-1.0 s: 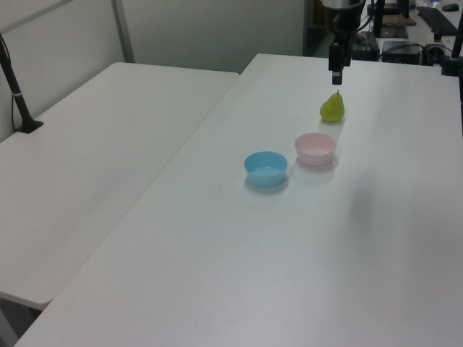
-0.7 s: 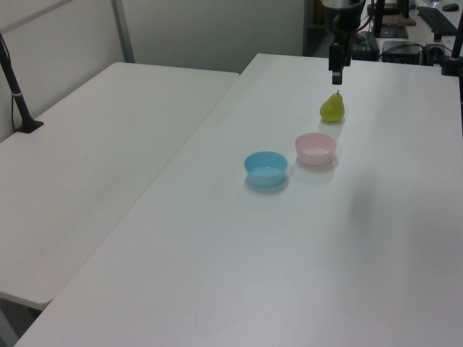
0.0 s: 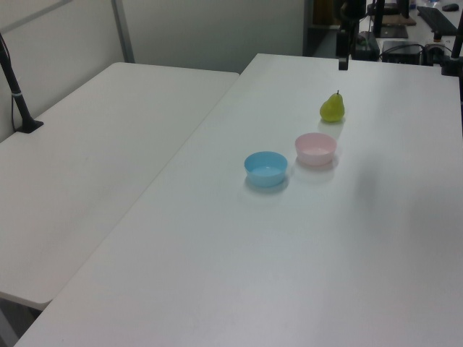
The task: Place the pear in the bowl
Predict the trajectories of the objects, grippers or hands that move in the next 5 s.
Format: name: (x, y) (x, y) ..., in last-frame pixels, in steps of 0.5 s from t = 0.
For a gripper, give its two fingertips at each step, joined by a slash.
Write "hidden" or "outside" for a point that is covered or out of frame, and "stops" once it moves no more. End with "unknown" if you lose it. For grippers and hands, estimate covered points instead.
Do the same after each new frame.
green pear: (333, 108) (333, 108) (333, 108) (333, 108) (333, 108) (334, 101) (331, 95) (322, 109) (318, 131) (318, 142) (318, 142)
gripper: (351, 52)/(344, 68) (349, 48)/(344, 61) (348, 65)/(343, 78) (340, 90)/(336, 103) (337, 102)/(335, 112) (337, 96)/(335, 106) (337, 85)/(335, 95) (325, 104)/(321, 115) (321, 125)/(317, 137) (320, 133)/(316, 146) (319, 116)/(313, 133)

